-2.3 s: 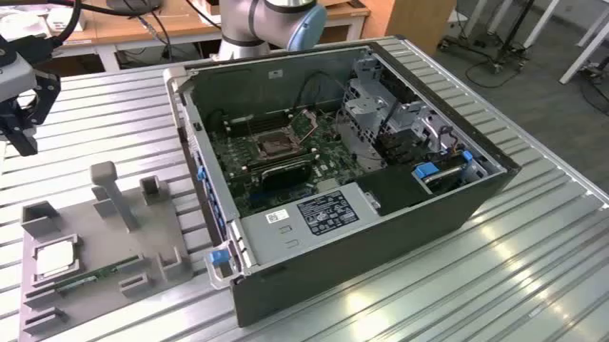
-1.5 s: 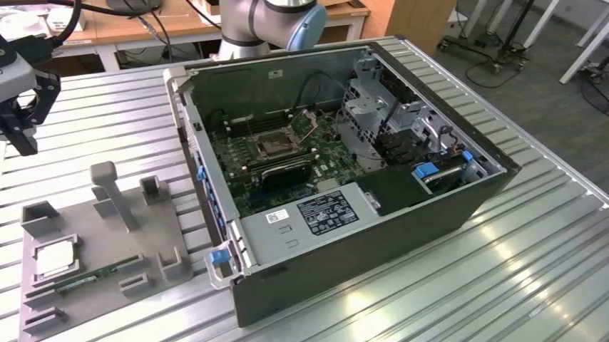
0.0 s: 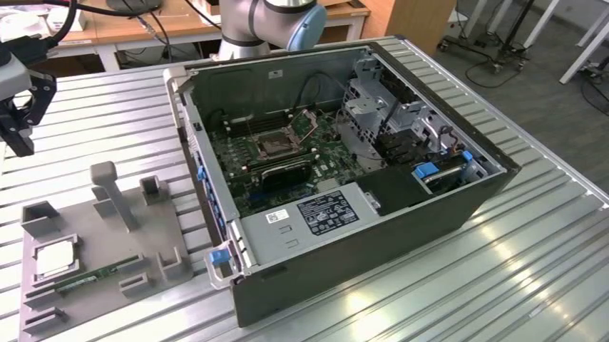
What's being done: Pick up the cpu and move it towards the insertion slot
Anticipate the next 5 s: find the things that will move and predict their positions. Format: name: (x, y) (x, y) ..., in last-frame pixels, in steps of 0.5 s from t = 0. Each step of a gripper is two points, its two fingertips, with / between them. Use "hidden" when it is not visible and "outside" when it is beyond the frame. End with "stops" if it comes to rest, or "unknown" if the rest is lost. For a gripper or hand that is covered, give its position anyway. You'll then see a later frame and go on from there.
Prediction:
gripper: (94, 200)/(93, 201) (93, 201)/(92, 201) (90, 202)/(90, 202) (86, 203)/(86, 203) (82, 204)/(81, 204) (78, 205)/(78, 205) (77, 205)/(77, 205) (77, 206)/(77, 206) (77, 207)/(77, 207) (77, 210)/(77, 211) (78, 215)/(77, 215)

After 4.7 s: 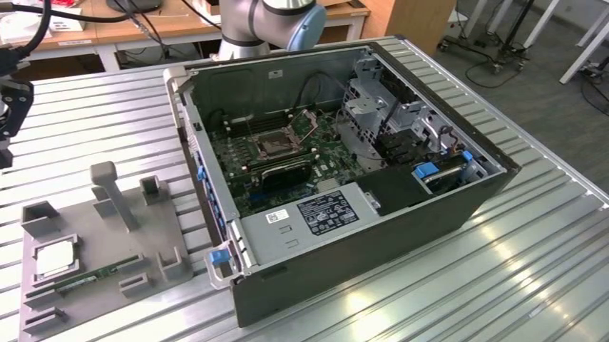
gripper: (78, 212)/(77, 212) (78, 216)/(77, 216) (78, 220)/(77, 220) (78, 221)/(77, 221) (78, 221)/(78, 221) (79, 222)/(78, 222) (80, 224)/(79, 224) stops

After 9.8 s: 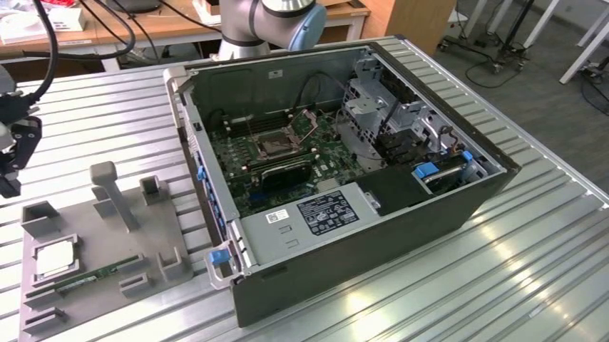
gripper: (82, 237)/(81, 237) (82, 238)/(82, 238) (83, 240)/(83, 240) (85, 242)/(84, 242) (86, 244)/(86, 244) (87, 246)/(87, 246) (88, 246)/(87, 246) (88, 247)/(87, 247) (85, 248)/(85, 248) stops

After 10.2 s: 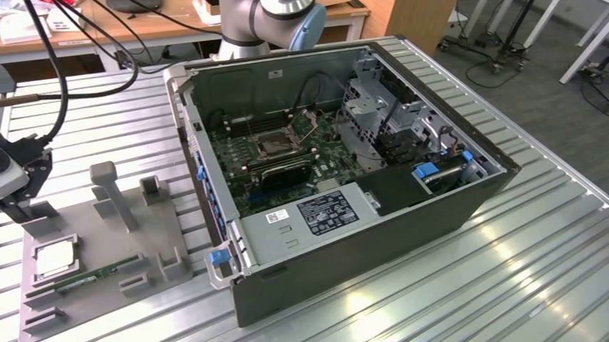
gripper: (87, 259)/(86, 259) (88, 259)/(87, 260) (88, 260)/(87, 260) (88, 260)/(88, 260) (89, 261)/(88, 261) (89, 262)/(89, 262) (90, 263)/(90, 263) (91, 265)/(90, 265) (92, 267)/(91, 268) stops

